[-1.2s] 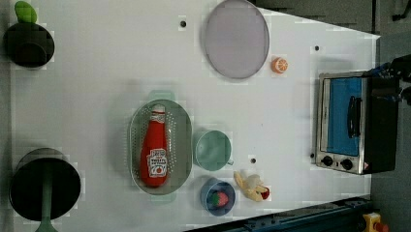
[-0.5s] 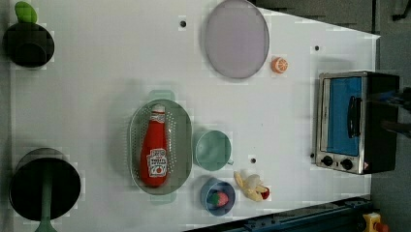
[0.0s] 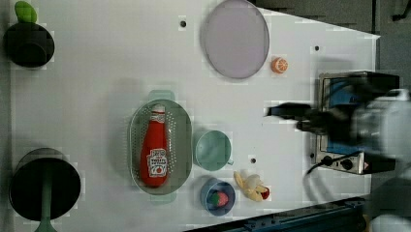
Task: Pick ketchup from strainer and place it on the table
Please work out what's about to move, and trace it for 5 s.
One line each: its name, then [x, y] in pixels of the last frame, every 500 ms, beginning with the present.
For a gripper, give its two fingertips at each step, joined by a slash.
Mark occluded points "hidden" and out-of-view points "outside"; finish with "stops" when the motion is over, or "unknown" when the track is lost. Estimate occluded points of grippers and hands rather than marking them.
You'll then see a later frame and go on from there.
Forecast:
red plush ketchup bottle: [154, 148] [154, 148] [154, 148] [154, 148] [154, 147] [158, 146] [172, 139] [192, 119] [263, 89] [315, 74] [312, 88]
black robot gripper: [296, 126]/[307, 126] [242, 139]/[253, 140] [188, 152]/[199, 154] [152, 161]/[166, 161] [143, 162]/[158, 161] [147, 160]/[158, 160] [159, 153]/[170, 153] [176, 132]/[189, 131] [249, 96]/[265, 104] [304, 76]/[320, 90] [304, 90]/[318, 103]

